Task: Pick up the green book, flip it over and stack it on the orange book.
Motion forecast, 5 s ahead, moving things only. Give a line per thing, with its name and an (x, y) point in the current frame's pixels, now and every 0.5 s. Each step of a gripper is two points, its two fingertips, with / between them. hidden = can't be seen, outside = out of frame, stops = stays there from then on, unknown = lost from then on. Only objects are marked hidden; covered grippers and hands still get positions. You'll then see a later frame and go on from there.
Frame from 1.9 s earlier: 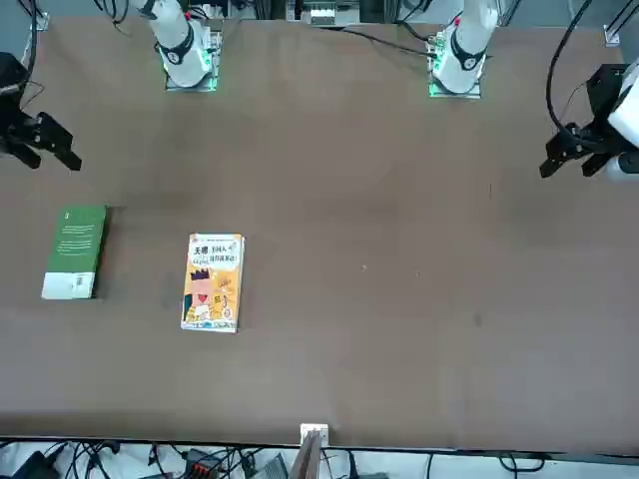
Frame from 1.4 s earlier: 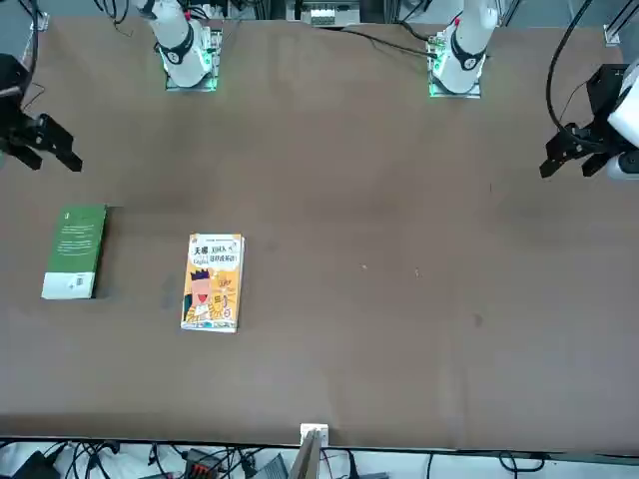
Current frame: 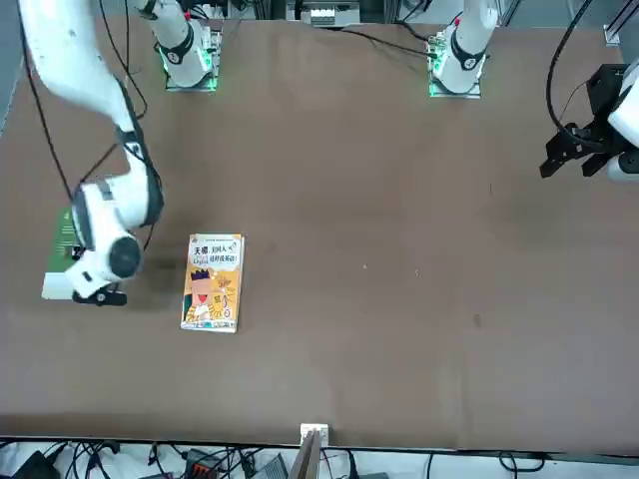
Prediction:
green book: (75, 252) (75, 252) (75, 252) (75, 252) (75, 252) (74, 252) (69, 248) (65, 245) (39, 230) (74, 238) (131, 249)
left gripper: (80, 253)/(108, 257) (86, 251)/(109, 258) (89, 249)/(107, 258) (87, 247)/(101, 255) (90, 248)/(99, 254) (90, 248)/(95, 252) (83, 244)/(88, 248) (76, 240)/(81, 244) (46, 227)/(52, 230) (68, 229)/(74, 231) (126, 238)/(128, 240)

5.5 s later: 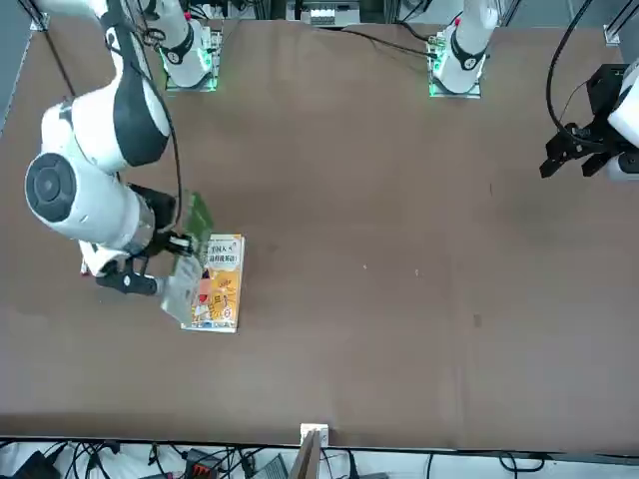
green book: (188, 258) (223, 258) (248, 258) (242, 260) (235, 263) (229, 266) (226, 267) (222, 267) (219, 267) stops
left gripper: (191, 246)/(186, 250) (220, 251)/(216, 256) (241, 255)/(237, 260) (236, 257)/(232, 262) (229, 260)/(226, 265) (224, 262)/(221, 267) (220, 260)/(217, 265) (212, 260)/(209, 265) (204, 260)/(202, 265) stops

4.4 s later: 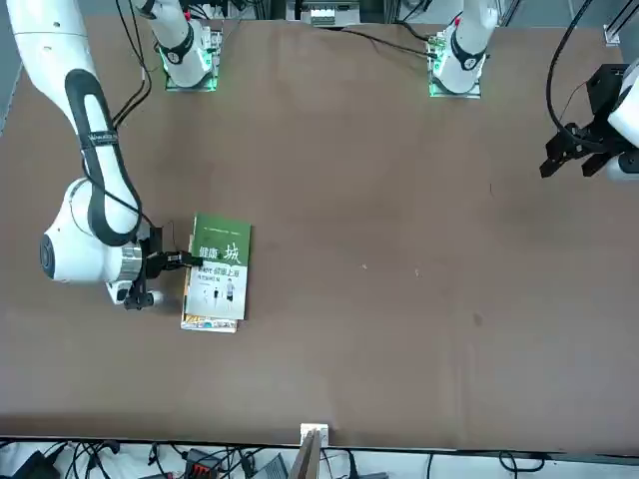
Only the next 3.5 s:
left gripper: (203, 260)/(201, 265) (199, 261)/(198, 266) (200, 261)/(198, 266) (196, 261)/(194, 267) (169, 270)/(149, 280) (141, 248)/(110, 258) (114, 216)/(76, 223) (87, 184)/(42, 188)

